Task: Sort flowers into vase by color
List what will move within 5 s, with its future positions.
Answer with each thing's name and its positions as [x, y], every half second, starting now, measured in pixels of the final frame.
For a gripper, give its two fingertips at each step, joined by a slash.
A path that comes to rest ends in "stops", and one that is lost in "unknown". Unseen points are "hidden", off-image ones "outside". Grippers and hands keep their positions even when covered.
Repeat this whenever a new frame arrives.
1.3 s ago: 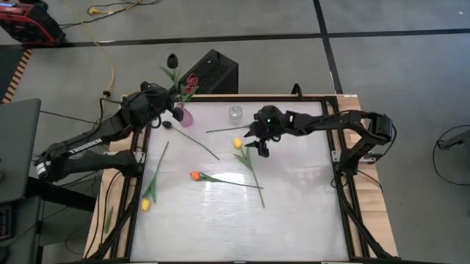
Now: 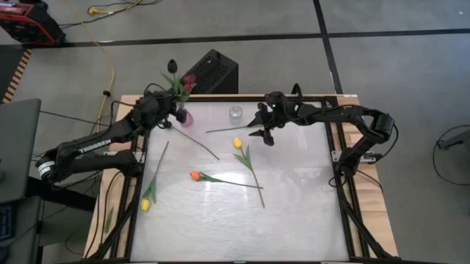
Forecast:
black tulip with bare stem: [190, 139] [190, 139] [190, 139] [190, 139] [190, 139] [190, 139] [191, 144] [193, 149] [194, 154] [199, 162] [202, 164]
robot's left gripper: [179, 96]/[179, 96] [178, 99]/[179, 100] [173, 103]/[180, 107] [178, 128]/[184, 131] [195, 143]/[197, 151] [200, 137]/[199, 145] [194, 139]/[191, 145] [191, 141]/[191, 142] [200, 149]/[200, 149] [204, 164]/[204, 164] [207, 163]/[207, 163]
robot's right gripper: [249, 135]/[247, 126] [249, 135]/[247, 127] [251, 135]/[250, 127] [251, 136]/[250, 128] [247, 147]/[245, 138] [247, 148]/[245, 139] [249, 149]/[247, 141] [249, 149]/[247, 140] [250, 156]/[247, 147] [237, 157]/[234, 148] [238, 151]/[237, 142]

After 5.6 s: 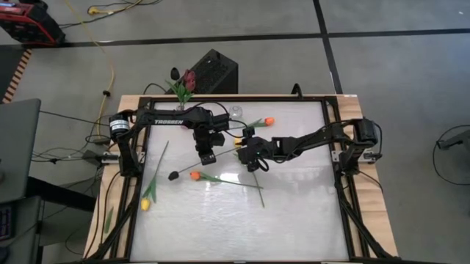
black tulip with bare stem: [204, 162] [205, 161] [207, 161] [219, 158] [238, 165] [226, 125] [219, 121] [217, 119] [216, 118] [212, 111] [195, 98]
robot's left gripper: [207, 161]/[207, 161] [208, 160]/[208, 160] [203, 155]/[203, 159] [214, 137]/[213, 142] [226, 121]/[225, 127] [230, 123]/[230, 130] [230, 120]/[230, 127] [225, 119]/[225, 126] [222, 118]/[222, 118] [222, 111]/[222, 111] [203, 96]/[203, 97]
robot's right gripper: [237, 150]/[236, 144] [236, 147]/[236, 147] [240, 153]/[240, 153] [255, 152]/[255, 152] [261, 150]/[261, 150] [248, 132]/[247, 132] [239, 131]/[239, 130] [240, 126]/[240, 126] [240, 127]/[240, 126] [241, 129]/[239, 122] [242, 130]/[239, 119]

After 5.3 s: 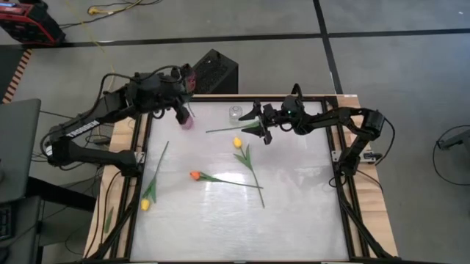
black tulip with bare stem: [183, 92] [180, 87] [176, 81] [177, 87] [178, 96] [176, 98] stops
robot's left gripper: [193, 94]/[193, 94] [177, 84]/[177, 84] [176, 82]/[176, 82] [180, 89]/[180, 89] [183, 98]/[183, 98] [181, 100]/[181, 101] [176, 100]/[182, 107] [170, 109]/[175, 117] [173, 127]/[176, 135] [186, 155]/[187, 165] [203, 173]/[201, 184]
robot's right gripper: [242, 130]/[239, 119] [242, 130]/[239, 120] [241, 130]/[239, 120] [241, 131]/[239, 121] [241, 132]/[239, 122] [241, 132]/[239, 121] [241, 131]/[239, 121] [242, 133]/[239, 122] [240, 148]/[235, 138] [233, 177]/[232, 166] [238, 177]/[242, 169]

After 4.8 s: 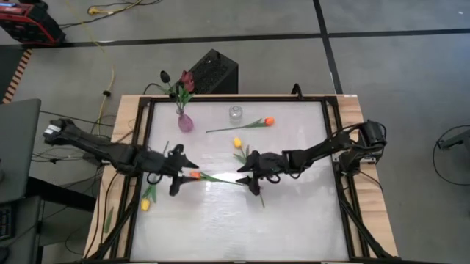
yellow tulip: [249, 166] [249, 166] [249, 166] [246, 169] [240, 125] [236, 85] [238, 70] [238, 69] [237, 70] [228, 89] [222, 88]
robot's right gripper: [236, 181]/[237, 171] [249, 172]/[256, 167] [252, 178]/[258, 174] [252, 174]/[252, 174] [234, 136]/[234, 136] [239, 90]/[239, 90] [237, 79]/[237, 79] [237, 79]/[238, 79] [237, 81]/[237, 81] [233, 92]/[234, 89] [244, 108]/[247, 102]

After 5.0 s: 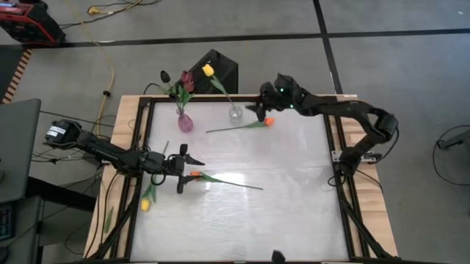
yellow tulip: [154, 182] [154, 182] [154, 182] [154, 182] [154, 182] [154, 182] [154, 180] [164, 177] [191, 172] [203, 177] [205, 181]
robot's left gripper: [205, 165]/[204, 176] [204, 167]/[204, 177] [199, 162]/[200, 171] [159, 162]/[165, 169] [157, 163]/[163, 170] [157, 162]/[162, 169] [160, 166]/[161, 168] [174, 166]/[174, 166] [205, 160]/[205, 160] [212, 161]/[212, 161] [214, 164]/[214, 164]
robot's right gripper: [244, 108]/[247, 102] [240, 161]/[240, 152] [227, 190]/[227, 181] [227, 200]/[225, 190] [229, 205]/[227, 195] [234, 209]/[231, 199] [234, 207]/[232, 196] [237, 207]/[234, 197] [229, 197]/[222, 189] [216, 180]/[209, 174] [213, 170]/[208, 167]

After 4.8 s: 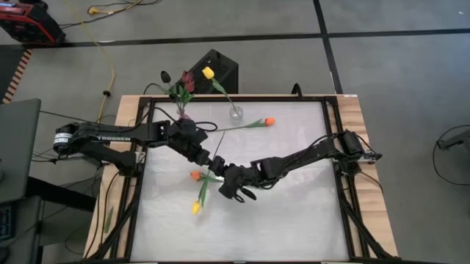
yellow tulip: [222, 89] [222, 89] [222, 89] [222, 89] [222, 89] [222, 89] [222, 89] [222, 89] [222, 89] [223, 94] [224, 103]
yellow tulip: [206, 180] [205, 181] [208, 180] [226, 163] [230, 107] [236, 80] [238, 75] [238, 74] [237, 74] [233, 76] [227, 81]
clear glass vase: [236, 115] [236, 115] [236, 115] [236, 115] [236, 115] [236, 115] [236, 115] [236, 115] [236, 116] [237, 120] [239, 127]
robot's left gripper: [214, 164]/[214, 164] [214, 165]/[214, 165] [214, 164]/[214, 165] [197, 152]/[197, 153] [197, 161]/[197, 162] stops
robot's right gripper: [215, 171]/[209, 167] [209, 170]/[207, 168] [212, 172]/[212, 172] [235, 157]/[235, 157] [234, 107]/[234, 106] [235, 88]/[235, 88] [237, 85]/[237, 85] [235, 87]/[235, 87] [234, 85]/[234, 85] [233, 89]/[233, 87] [230, 94]/[231, 92]

